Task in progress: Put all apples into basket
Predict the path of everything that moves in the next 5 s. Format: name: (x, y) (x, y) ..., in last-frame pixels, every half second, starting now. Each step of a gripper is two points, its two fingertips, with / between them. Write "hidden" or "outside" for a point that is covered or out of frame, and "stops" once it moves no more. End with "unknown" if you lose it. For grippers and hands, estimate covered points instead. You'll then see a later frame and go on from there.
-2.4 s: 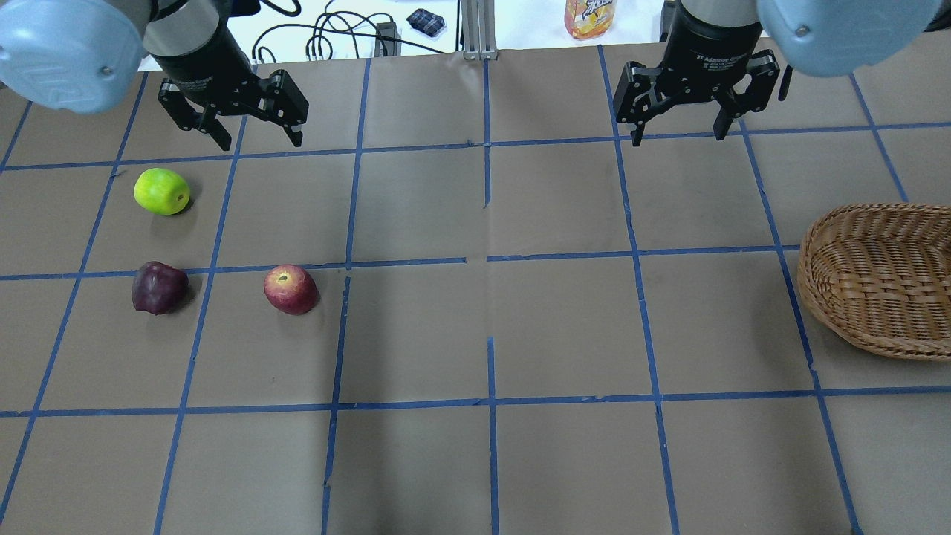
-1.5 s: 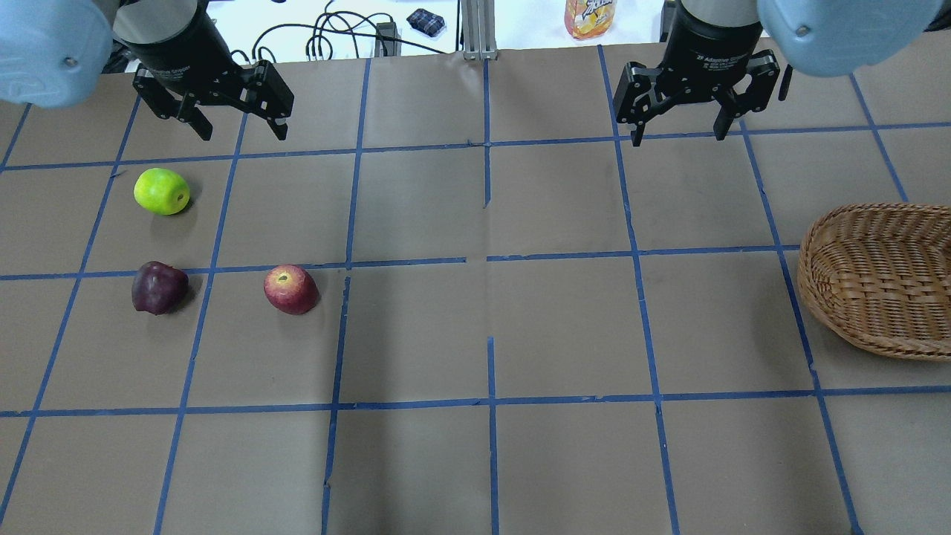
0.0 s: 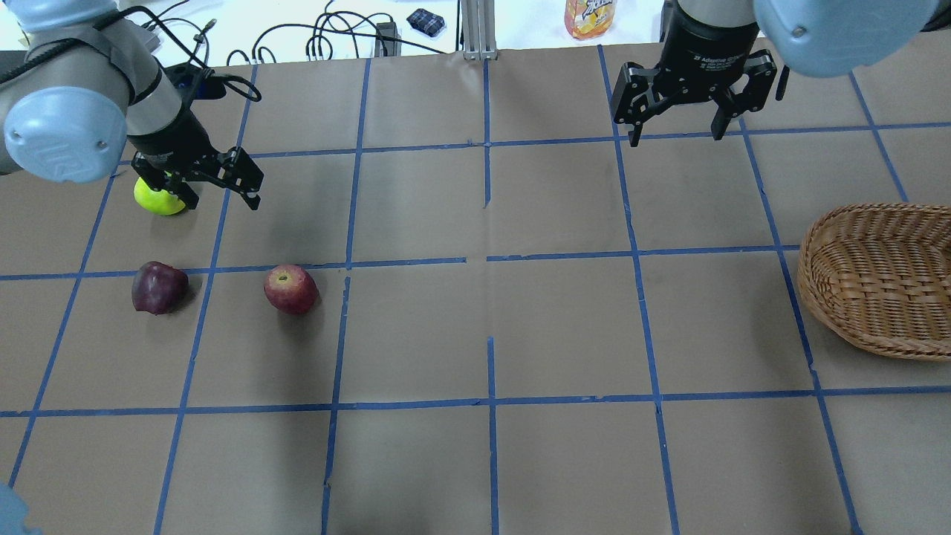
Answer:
red apple: (291, 290) (291, 290) (291, 290) (292, 287) (295, 276) (297, 265) (336, 237) (435, 188) (461, 189) (478, 190) (478, 190)
robot's left gripper: (199, 206)/(256, 206) (213, 233)/(268, 231) (238, 260)/(291, 255) (259, 280)/(309, 271) (264, 291)/(313, 282) (270, 270)/(307, 260) (317, 219)/(351, 202) (423, 185)/(459, 167) (451, 192)/(490, 170) (408, 150)/(456, 125) (262, 148)/(317, 135)
robot's right gripper: (635, 142)/(711, 136) (635, 142)/(711, 136) (635, 142)/(711, 136) (635, 142)/(711, 136) (635, 142)/(711, 136) (634, 141)/(710, 136) (638, 142)/(714, 137) (642, 131)/(719, 126) (642, 115)/(720, 112) (614, 112)/(682, 115) (515, 136)/(570, 143)

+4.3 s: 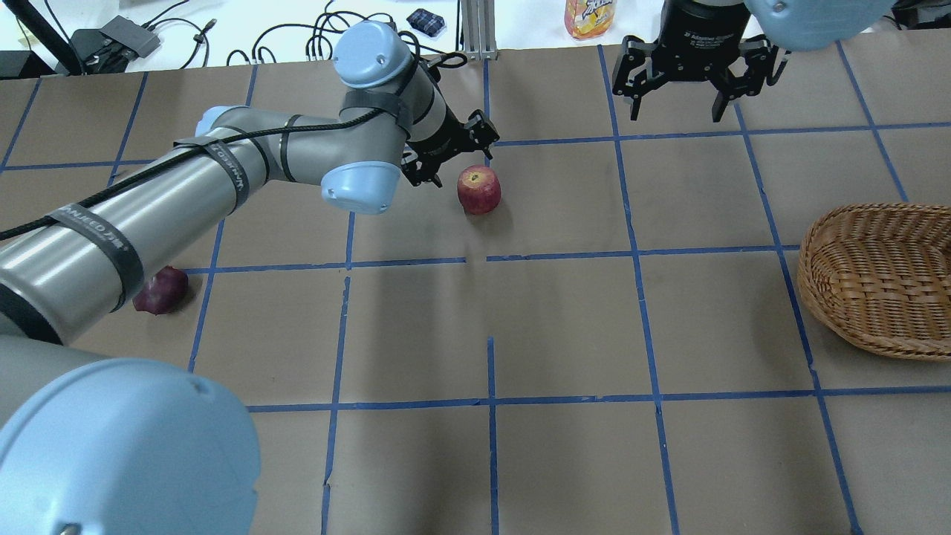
red apple: (478, 190) (478, 190) (478, 190) (478, 190) (484, 187) (555, 154) (725, 173) (887, 209) (942, 250) (938, 266) (938, 266)
dark purple apple: (161, 288) (161, 288) (161, 288) (161, 288) (161, 288) (161, 288) (162, 277) (205, 258) (363, 225) (458, 211) (491, 222)
robot's left gripper: (433, 171)/(479, 146) (322, 135)/(374, 116) (163, 192)/(220, 186) (88, 253)/(138, 255) (98, 275)/(144, 279) (133, 285)/(176, 290) (142, 275)/(182, 279) (188, 253)/(228, 248) (352, 230)/(390, 208) (446, 214)/(481, 187) (449, 215)/(492, 184)
robot's right gripper: (631, 115)/(704, 117) (547, 124)/(604, 130) (471, 162)/(524, 168) (456, 180)/(506, 185) (458, 194)/(503, 196) (523, 160)/(567, 162) (728, 167)/(775, 166) (884, 218)/(931, 213) (933, 256)/outside (933, 237)/outside (820, 196)/(874, 178)

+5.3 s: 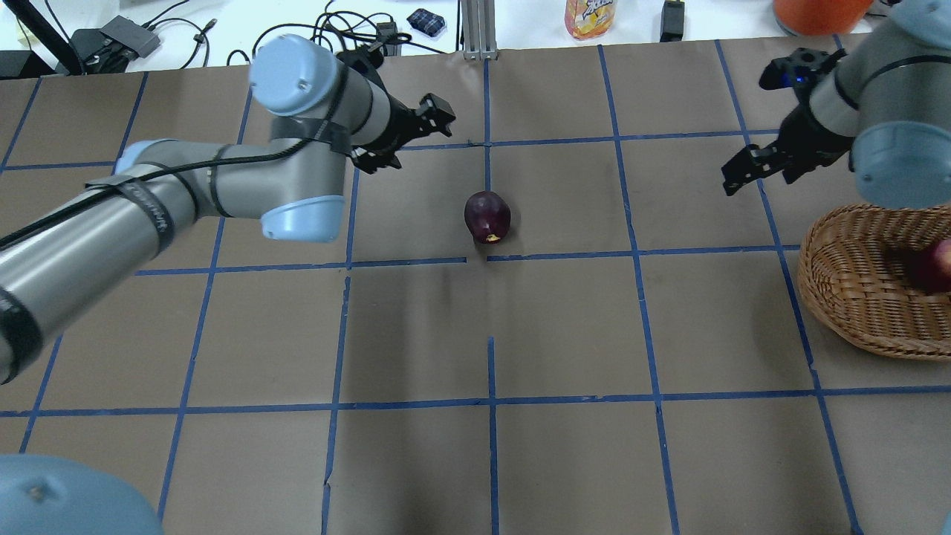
dark purple apple: (487, 217) (483, 221) (489, 225) (487, 226) (514, 217) (631, 184) (807, 221) (908, 254) (880, 242) hidden hidden
green apple: hidden hidden (162, 192) (162, 192) (162, 192) (167, 189) (209, 165) (309, 149) (444, 176) (477, 193) (481, 196)
robot's left gripper: (401, 164)/(446, 134) (277, 142)/(325, 114) (95, 153)/(150, 152) (94, 156)/(141, 167) (128, 169)/(168, 180) (142, 182)/(180, 192) (147, 171)/(181, 177) (299, 136)/(337, 131) (432, 168)/(470, 158) (438, 175)/(488, 163) (315, 107)/(372, 98)
robot's right gripper: (731, 189)/(786, 178) (568, 164)/(624, 161) (467, 188)/(522, 188) (461, 214)/(511, 212) (476, 220)/(517, 215) (612, 173)/(657, 171) (798, 192)/(844, 187) (882, 255)/(926, 245) (886, 245)/(942, 229) (826, 190)/(882, 174) (671, 162)/(728, 158)

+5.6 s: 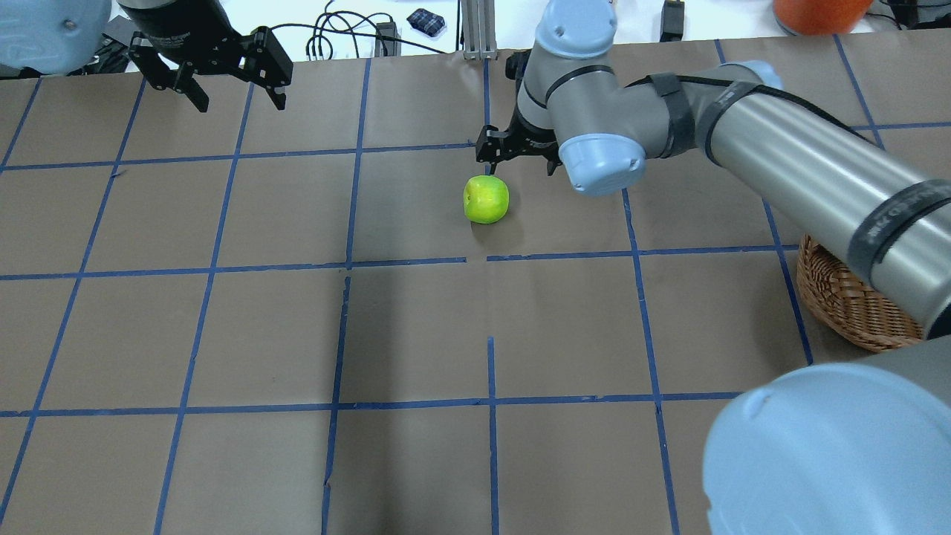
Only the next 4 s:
dark purple apple: hidden hidden hidden hidden hidden (878, 248) (885, 257) (893, 266) (897, 272)
green apple: (486, 199) (486, 199) (495, 197) (612, 217) (751, 242) (872, 265) (860, 269) (848, 273) (841, 275)
robot's left gripper: (209, 108)/(280, 105) (211, 117)/(282, 112) (207, 137)/(280, 129) (209, 138)/(281, 127) (209, 136)/(281, 124) (211, 140)/(283, 128) (213, 166)/(286, 156) (218, 184)/(290, 174) (212, 152)/(285, 142)
robot's right gripper: (497, 169)/(551, 171) (470, 192)/(520, 193) (480, 192)/(518, 192) (605, 165)/(650, 167) (775, 216)/(823, 210) (854, 266)/(902, 258) (880, 256)/(940, 247) (894, 187)/outside (740, 144)/(822, 138)

